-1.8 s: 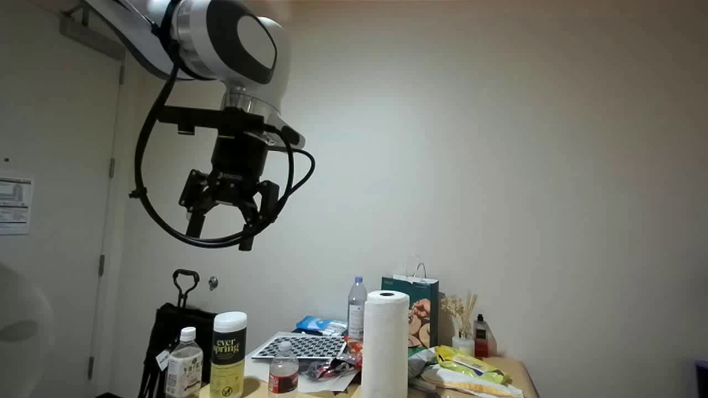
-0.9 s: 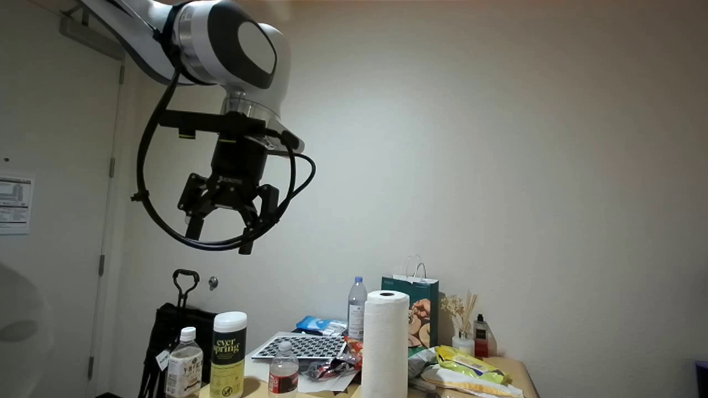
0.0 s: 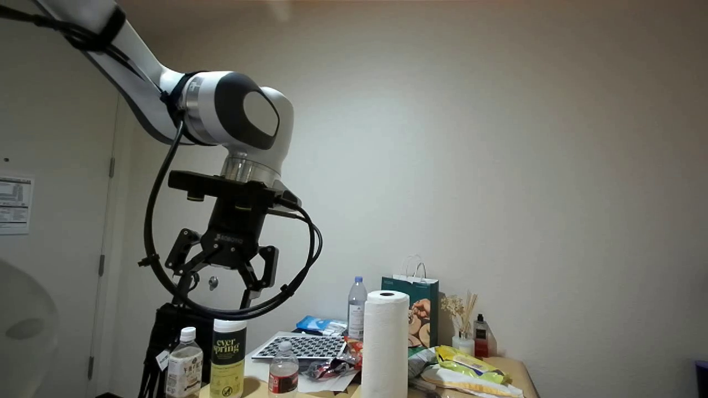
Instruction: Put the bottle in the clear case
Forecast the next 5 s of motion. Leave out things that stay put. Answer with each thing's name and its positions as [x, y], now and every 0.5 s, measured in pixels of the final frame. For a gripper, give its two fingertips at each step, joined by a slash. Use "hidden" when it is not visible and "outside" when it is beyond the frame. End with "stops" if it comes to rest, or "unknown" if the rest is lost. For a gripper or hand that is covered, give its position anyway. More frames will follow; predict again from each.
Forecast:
gripper: [241, 317]/[181, 306] [242, 316]/[184, 309] [259, 354]/[205, 351] [258, 359]/[206, 355] [255, 368]/[210, 369] [257, 367]/[213, 368] [278, 362]/[239, 363] [279, 365]/[240, 365] [301, 355]/[266, 357] [303, 351]/[269, 353] [296, 358]/[262, 358]

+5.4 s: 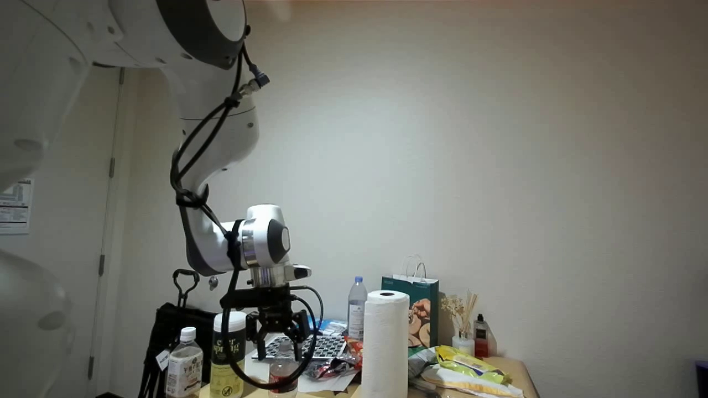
clear plastic bottle with red label: [283, 378] [280, 377] [276, 375] [277, 376] [278, 376] [279, 373] [283, 368] [286, 367] [294, 367] [303, 366] [321, 367]
gripper: [298, 359]/[264, 359] [274, 375]/[251, 371] [265, 376]/[250, 373] [274, 373]/[245, 368] [291, 369]/[261, 366] [296, 368]/[268, 362] [293, 368]/[275, 364] [294, 369]/[283, 366] [304, 363]/[291, 363] [319, 358]/[305, 357] [326, 370]/[311, 369]

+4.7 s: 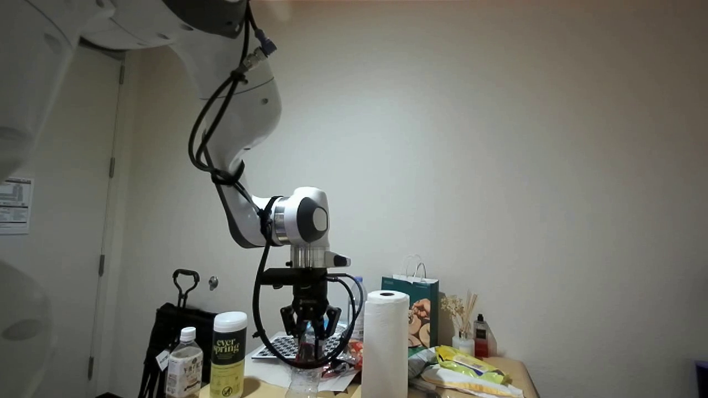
clear plastic bottle with red label: [306, 366] [329, 367] [358, 369] [354, 380] [341, 383] [343, 380] [347, 381] [351, 383] [352, 389] [340, 392] [330, 396]
gripper: [318, 358]/[304, 357] [338, 373]/[323, 374] [369, 370]/[354, 373] [364, 389]/[349, 391] [350, 390]/[336, 391] [351, 386]/[337, 386] [355, 392]/[341, 392] [361, 390]/[347, 390] outside outside outside

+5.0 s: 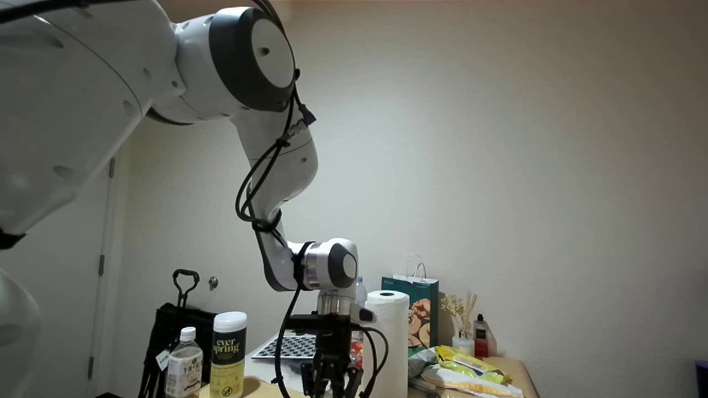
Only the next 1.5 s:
gripper: outside outside outside [350, 363]/[318, 362]

